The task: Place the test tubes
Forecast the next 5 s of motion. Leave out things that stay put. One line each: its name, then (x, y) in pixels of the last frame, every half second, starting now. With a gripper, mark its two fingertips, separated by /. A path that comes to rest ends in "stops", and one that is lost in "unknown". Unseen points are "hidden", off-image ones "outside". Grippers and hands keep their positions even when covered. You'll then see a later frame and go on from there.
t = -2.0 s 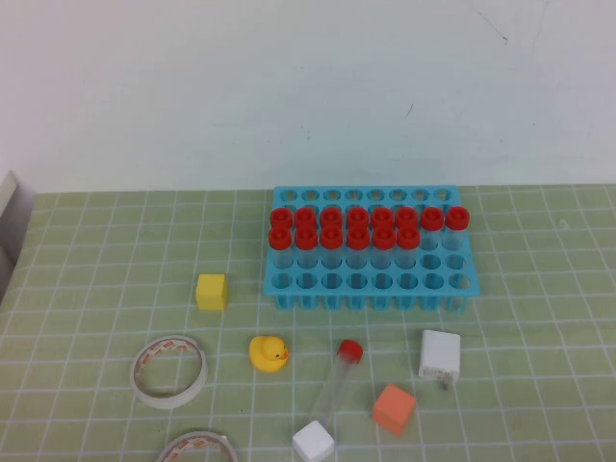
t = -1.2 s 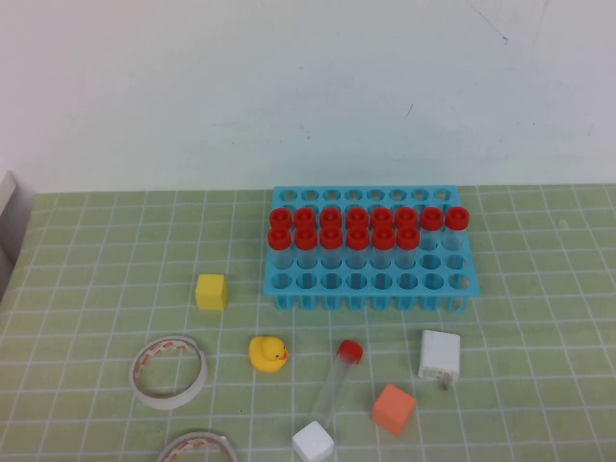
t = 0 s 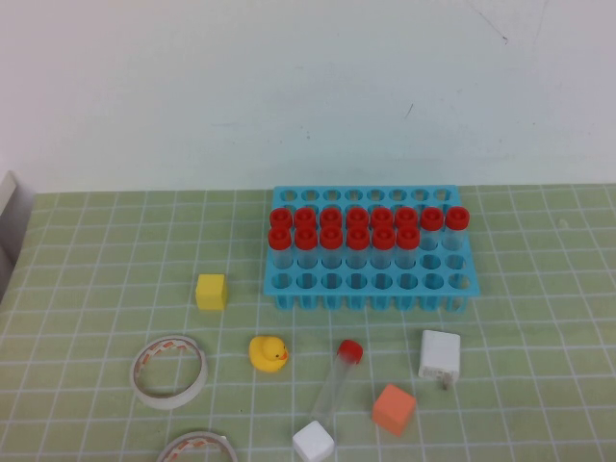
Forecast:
clear test tube with red cap: (336, 381) (336, 381) (336, 381) (336, 381) (336, 381) (336, 381) (336, 381) (336, 381) (332, 380) (317, 376) (293, 369)
left gripper: outside outside outside outside outside (33, 378)/(34, 403) (54, 371)/(59, 415) (74, 365)/(84, 426) (78, 367)/(87, 426) (82, 367)/(90, 424) (84, 366)/(91, 423)
right gripper: outside outside outside outside outside outside outside (355, 387)/(362, 373) (316, 389)/(338, 380) (314, 386)/(343, 377) (289, 378)/(325, 369)

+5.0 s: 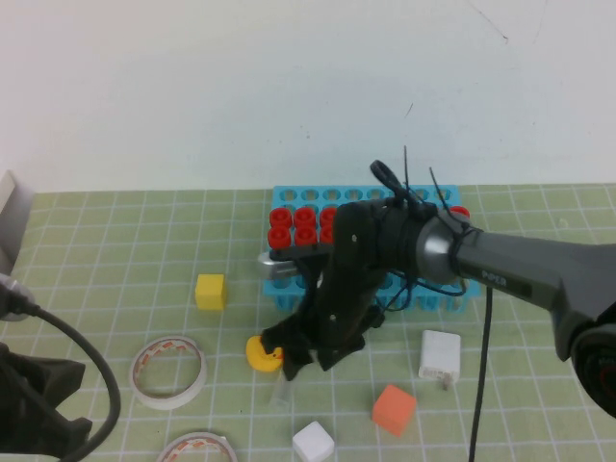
clear test tube with red cap: (293, 369) (296, 369) (312, 372) (305, 323) (214, 140) (231, 192) (248, 245) (206, 281) (179, 302) (173, 291) (241, 269)
left gripper: (84, 366)/(91, 423) (85, 366)/(92, 423) (89, 364)/(94, 420) (96, 358)/(100, 405) (96, 355)/(100, 404) (115, 294)/(126, 327) (135, 232)/(151, 250) (144, 234)/(200, 289) (152, 229)/(206, 278) (160, 235)/(199, 271) (240, 221)/(270, 253)
right gripper: (289, 378)/(325, 369) (275, 392)/(317, 385) (310, 402)/(333, 392) (308, 354)/(329, 340) (218, 182)/(233, 159) (223, 232)/(251, 203) (229, 282)/(269, 247) (191, 322)/(225, 283) (166, 345)/(204, 304) (161, 335)/(198, 293) outside

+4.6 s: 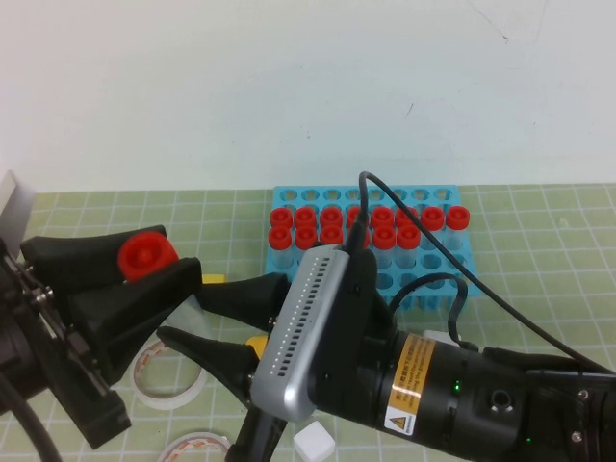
clear test tube with red cap: (171, 289) (258, 264) (345, 239) (420, 219) (450, 219) (447, 230) (444, 230) (441, 229) (439, 229) (440, 228) (439, 234)
left gripper: (162, 236)/(197, 269) (259, 217)/(288, 249) (357, 198)/(380, 228) (441, 184)/(458, 211) (470, 188)/(486, 211) (464, 208)/(480, 226) (461, 206)/(477, 224) (458, 203)/(474, 222) (454, 201)/(471, 219) (456, 200)/(472, 219) (456, 174)/(475, 194)

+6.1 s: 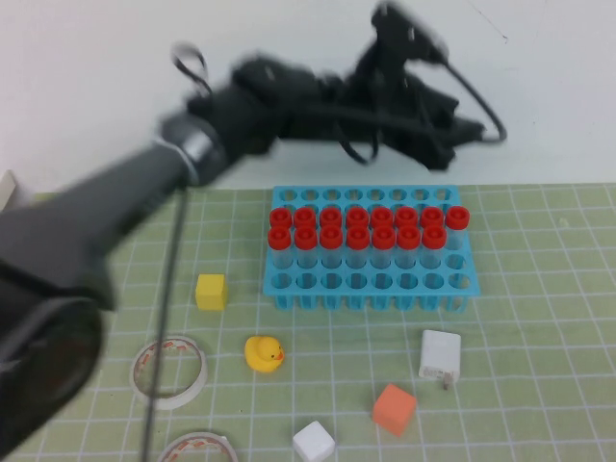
left gripper: (457, 101)/(483, 128) (366, 2)/(383, 12) outside outside outside outside outside outside (6, 450)/(19, 453) outside outside

